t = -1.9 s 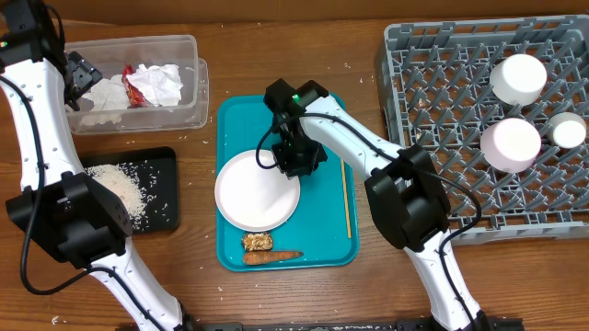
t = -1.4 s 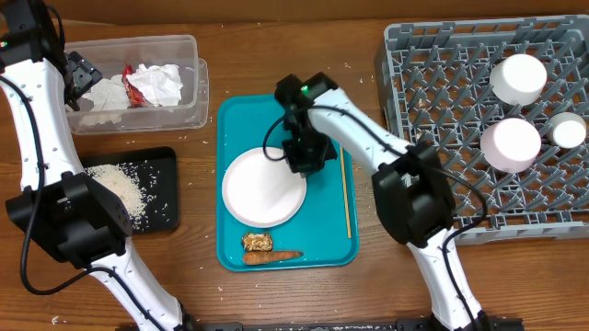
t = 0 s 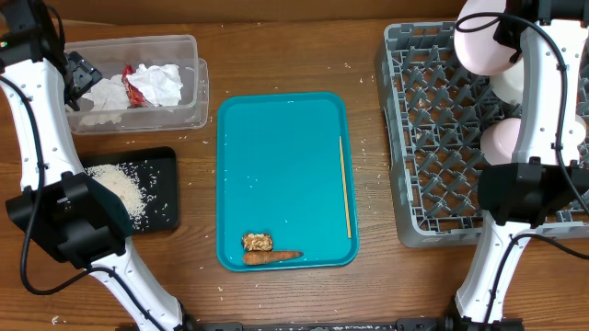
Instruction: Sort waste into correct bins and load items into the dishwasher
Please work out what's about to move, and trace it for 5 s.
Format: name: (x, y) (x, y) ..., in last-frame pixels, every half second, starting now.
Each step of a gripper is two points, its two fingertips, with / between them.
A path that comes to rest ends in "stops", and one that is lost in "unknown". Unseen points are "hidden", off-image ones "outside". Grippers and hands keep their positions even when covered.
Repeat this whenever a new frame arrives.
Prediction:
pale pink plate: (484, 35) (476, 39) (468, 43) (465, 48) (465, 52) stops
wooden chopstick: (345, 187) (345, 187) (345, 187) (345, 187) (345, 187) (345, 187) (345, 187) (345, 187) (342, 188) (334, 190) (344, 172)
robot's right gripper: (538, 41)/(538, 41) (529, 50)/(529, 50) (518, 53)/(518, 53) (472, 58)/(502, 62) (390, 72)/(424, 80) (311, 160)/(353, 159) (306, 197)/(342, 192) (308, 186)/(346, 179) (310, 189)/(347, 181) (327, 185)/(330, 185) (328, 170)/(328, 170)

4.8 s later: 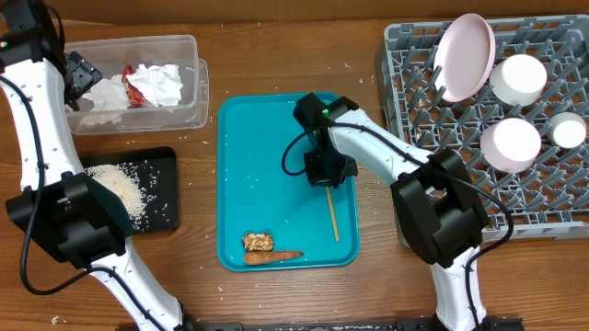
wooden chopstick: (329, 190) (366, 145) (403, 100) (433, 63) hidden hidden hidden hidden hidden hidden hidden
robot's right gripper: (328, 185)/(328, 185) (359, 101)/(359, 101) (442, 59)/(442, 59) (429, 66)/(430, 66) (405, 80)/(418, 80) (382, 102)/(401, 102) (288, 172)/(326, 159) (250, 217)/(285, 195) (319, 122)/(364, 112) (409, 86)/(458, 97) (564, 77)/outside

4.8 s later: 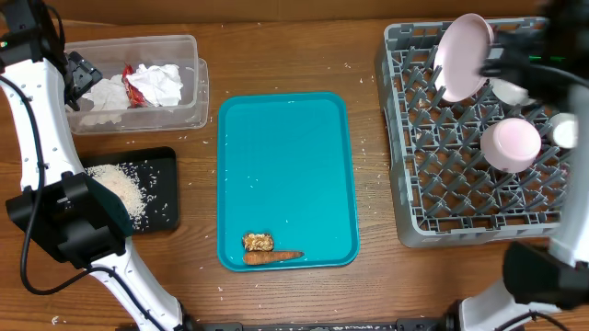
robot's left gripper: (47, 117)/(84, 85) (47, 117)/(84, 85) (47, 117)/(84, 85) (114, 116)/(143, 80) (179, 137)/(218, 114) (216, 164)/(262, 156) (223, 215)/(268, 209) (240, 237)/(284, 240) (230, 252)/(274, 249) (236, 247)/(279, 244) (242, 251)/(273, 248)
robot's right gripper: (494, 68)/(550, 91) outside stops

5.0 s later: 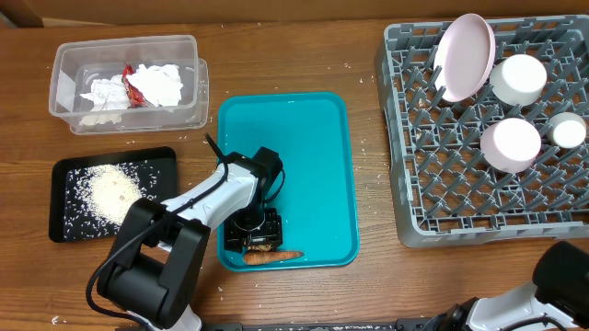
brown granola piece: (259, 243) (259, 243) (237, 212) (170, 183) stops
robot's left gripper: (242, 251)/(273, 248) (243, 251)/(272, 247) (221, 223)/(249, 216) (151, 195)/(181, 179) (121, 202)/(147, 181) (194, 200)/(227, 187) (252, 241)/(288, 245) (252, 243)/(290, 254) (246, 252)/(283, 263) (244, 249)/(280, 260) (243, 254)/(280, 265)

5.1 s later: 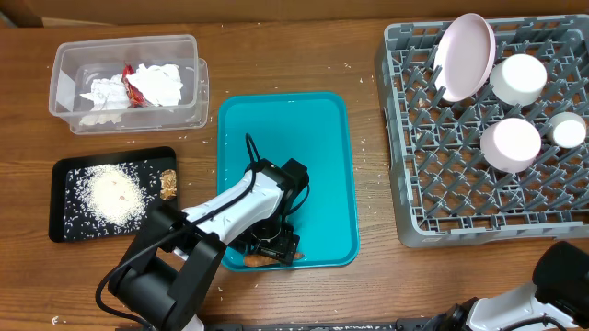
small carrot: (272, 258) (273, 244) (262, 236) (259, 235) (258, 233) (244, 223) (180, 196) (124, 188) (118, 183) stops
robot's left gripper: (244, 252)/(282, 264) (250, 231)/(287, 240) (245, 227)/(265, 228) (251, 243)/(270, 243) (252, 241)/(261, 241) (248, 219)/(256, 219) (183, 191)/(190, 187) (120, 197)/(125, 191) (108, 188)/(116, 179) (129, 183)/(130, 183) (123, 181)/(138, 167)

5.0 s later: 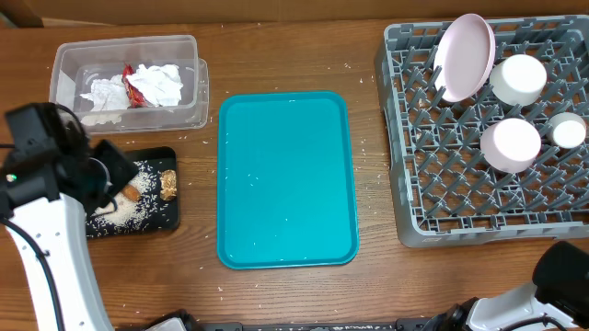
robot's left gripper: (123, 181)/(138, 167) (160, 234)/(194, 200) (162, 242)/(195, 206) (208, 153)/(249, 170) (218, 187)/(254, 215) (217, 196)/(254, 222) (182, 198)/(228, 207) (162, 192)/(213, 198) stops

